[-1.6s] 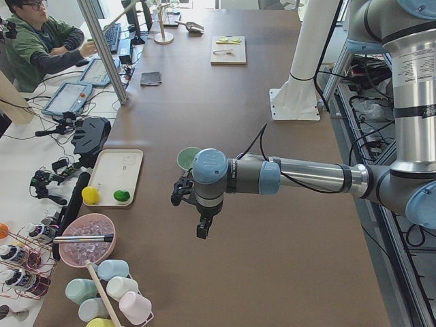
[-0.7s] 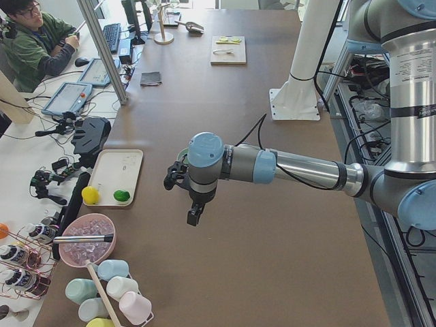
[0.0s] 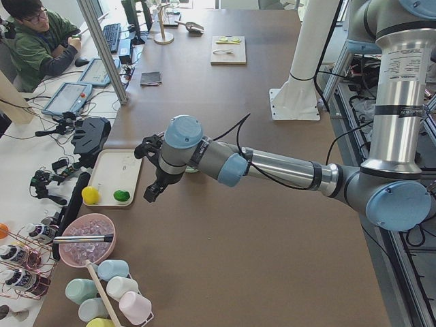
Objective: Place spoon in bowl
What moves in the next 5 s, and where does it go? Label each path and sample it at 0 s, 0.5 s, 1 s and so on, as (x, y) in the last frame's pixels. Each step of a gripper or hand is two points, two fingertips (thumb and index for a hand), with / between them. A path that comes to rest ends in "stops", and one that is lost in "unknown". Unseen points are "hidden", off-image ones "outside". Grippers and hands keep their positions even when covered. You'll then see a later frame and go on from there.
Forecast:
green bowl: (190, 159) (190, 159) (190, 159) (190, 159) (190, 159) (188, 145) (194, 130) (203, 114) (211, 99) stops
hand on the left: (54, 50)/(52, 55) (54, 50)/(52, 56) (55, 50)/(53, 55) (56, 33)/(53, 33) (57, 17)/(54, 12) (53, 11)/(48, 5) stops
robot's left gripper: (153, 200)/(171, 183) (159, 201)/(176, 185) (181, 177)/(190, 160) (181, 174)/(188, 158) (185, 174)/(189, 165) (184, 158)/(184, 157) (187, 132)/(187, 131) (199, 113)/(199, 113) (206, 109)/(206, 106) (196, 112)/(200, 98) (184, 144)/(193, 129)
robot's right gripper: outside outside (215, 13)/(216, 8) (215, 16)/(216, 11) (215, 16)/(216, 12) (215, 16)/(216, 12) (215, 16)/(216, 12) (215, 16)/(215, 11) (215, 16)/(215, 11) (215, 17)/(216, 12) (216, 24)/(217, 19)

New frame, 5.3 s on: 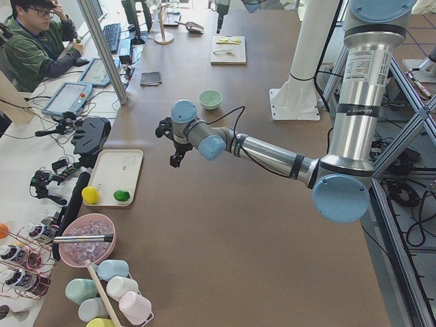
white spoon: (223, 51) (223, 51) (223, 51) (223, 51) (220, 56) (216, 61) (214, 68) (213, 78) (212, 88) (210, 93) (209, 95)
robot's right gripper: (217, 32)/(217, 26) (218, 45)/(218, 38) (217, 49)/(217, 44) (217, 50)/(218, 47) (217, 50)/(217, 49) (212, 53)/(212, 52) (205, 66)/(206, 65) (206, 77)/(208, 77) (205, 84)/(207, 83) (204, 87)/(206, 86) (199, 84)/(205, 81)

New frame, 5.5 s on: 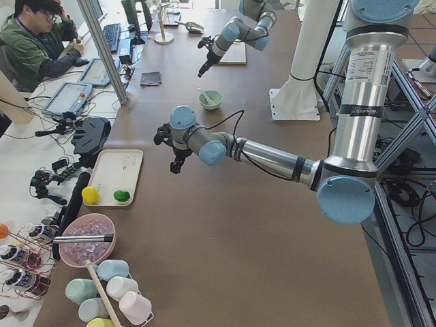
robot's left gripper: (178, 172)/(188, 155) (175, 180)/(181, 159) (170, 216)/(175, 192) (183, 237)/(188, 213) (185, 230)/(191, 207) (193, 226)/(199, 202) (197, 228)/(202, 204) stops
robot's right gripper: (198, 74)/(205, 67) (204, 47)/(206, 39) (207, 22)/(205, 15) (215, 9)/(212, 2) (225, 3)/outside (229, 3)/outside (228, 6)/(224, 1) (225, 5)/(223, 0) outside stops

